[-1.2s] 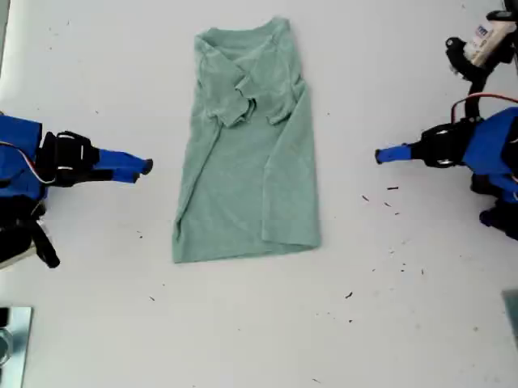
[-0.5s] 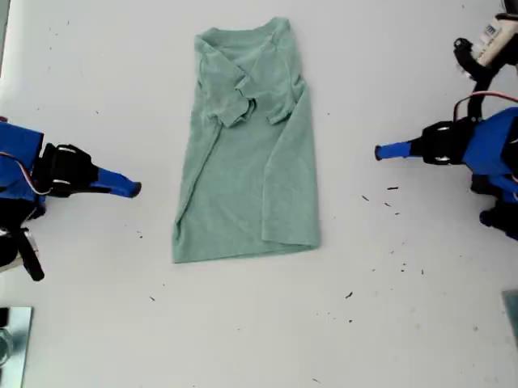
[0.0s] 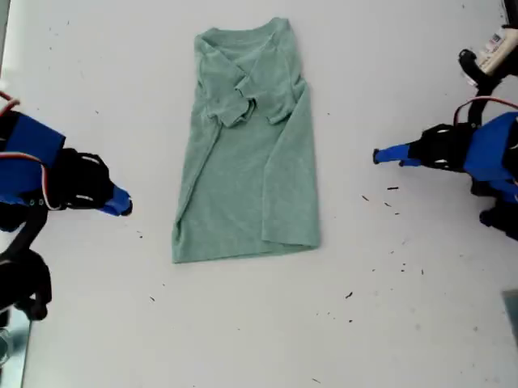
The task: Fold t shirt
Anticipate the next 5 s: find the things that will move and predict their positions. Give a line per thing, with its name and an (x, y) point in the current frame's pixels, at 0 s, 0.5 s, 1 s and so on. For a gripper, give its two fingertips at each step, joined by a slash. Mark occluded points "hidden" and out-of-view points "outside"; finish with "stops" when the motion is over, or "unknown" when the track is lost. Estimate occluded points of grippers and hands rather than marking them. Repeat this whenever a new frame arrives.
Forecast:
green t-shirt: (249, 152) (249, 152) (245, 151) (240, 148) (244, 143) (251, 139) stops
robot's left gripper: (127, 212)/(127, 212) (154, 224)/(182, 228) (168, 233)/(189, 237) (168, 214)/(169, 214) (211, 213)/(211, 214) (247, 233)/(265, 239) (229, 204)/(251, 211) (141, 180)/(148, 179) (134, 193)/(134, 193) (193, 224)/(218, 230) (203, 233)/(229, 241)
robot's right gripper: (400, 160)/(383, 157) (400, 160)/(383, 157) (399, 163)/(383, 160) (399, 163)/(384, 161) (399, 163)/(384, 161) (399, 163)/(384, 161) (399, 163)/(384, 161) (402, 165)/(398, 164) (399, 175)/(397, 175) (330, 204)/(304, 212) (303, 223)/(276, 232)

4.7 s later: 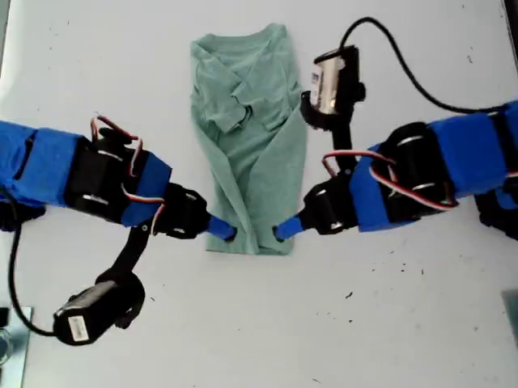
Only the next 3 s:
green t-shirt: (251, 137) (251, 137) (252, 145) (260, 191) (256, 149) (258, 135) (262, 132)
robot's left gripper: (197, 228)/(224, 236) (211, 238)/(233, 246) (235, 249)/(236, 250) (225, 290)/(226, 291) (231, 147)/(232, 148) (206, 53)/(230, 52) (144, 73)/(157, 68)
robot's right gripper: (314, 216)/(286, 225) (300, 227)/(275, 236) (293, 237)/(292, 237) (303, 276)/(302, 277) (282, 141)/(281, 141) (323, 54)/(292, 58) (425, 78)/(391, 69)

